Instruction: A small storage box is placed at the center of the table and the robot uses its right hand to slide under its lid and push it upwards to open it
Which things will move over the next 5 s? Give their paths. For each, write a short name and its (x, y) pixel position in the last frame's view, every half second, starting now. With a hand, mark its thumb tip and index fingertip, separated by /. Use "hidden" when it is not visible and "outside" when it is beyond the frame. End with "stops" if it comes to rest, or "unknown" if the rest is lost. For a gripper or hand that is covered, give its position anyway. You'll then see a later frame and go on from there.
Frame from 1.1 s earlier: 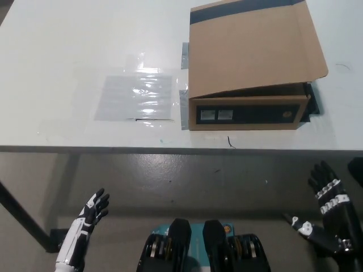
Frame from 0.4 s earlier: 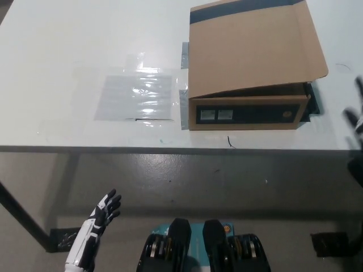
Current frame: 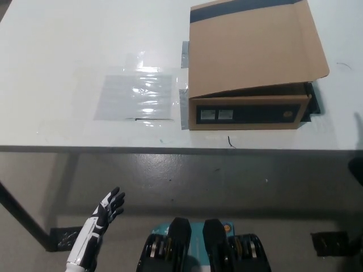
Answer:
brown cardboard box with hinged lid: (253, 65) (253, 65) (253, 65) (253, 65) (253, 65) (253, 65) (253, 64) (252, 63) (249, 62) (246, 61) (245, 59)
right robot hand: outside (353, 38)/(362, 19) (336, 37)/(362, 18) (338, 41)/(362, 22) (334, 47)/(362, 28) (326, 54)/(357, 35) (324, 55)/(353, 35) (323, 48)/(352, 26) (317, 43)/(346, 21) (307, 25)/(334, 11) (284, 2)/(309, 0)

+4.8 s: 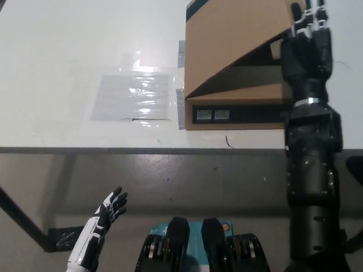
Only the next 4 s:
brown cardboard box with hinged lid: (246, 60) (245, 59) (244, 61) (200, 58) (196, 58) (194, 58) (192, 58) (192, 59) (197, 58)
left robot hand: (120, 188)/(126, 194) (121, 186)/(126, 192) (122, 183)/(128, 189) (123, 182)/(129, 187) (125, 181)/(131, 187) (126, 181)/(132, 187) (126, 181)/(131, 187) (125, 179)/(130, 184) (125, 176)/(130, 182)
right robot hand: (295, 4)/(320, 0) (269, 0)/(292, 0) (196, 0)/(222, 0) (134, 34)/(162, 10) (135, 13)/(160, 4) (179, 0)/(205, 0) (279, 68)/(310, 49) (313, 183)/(350, 129) (286, 205)/(331, 140)

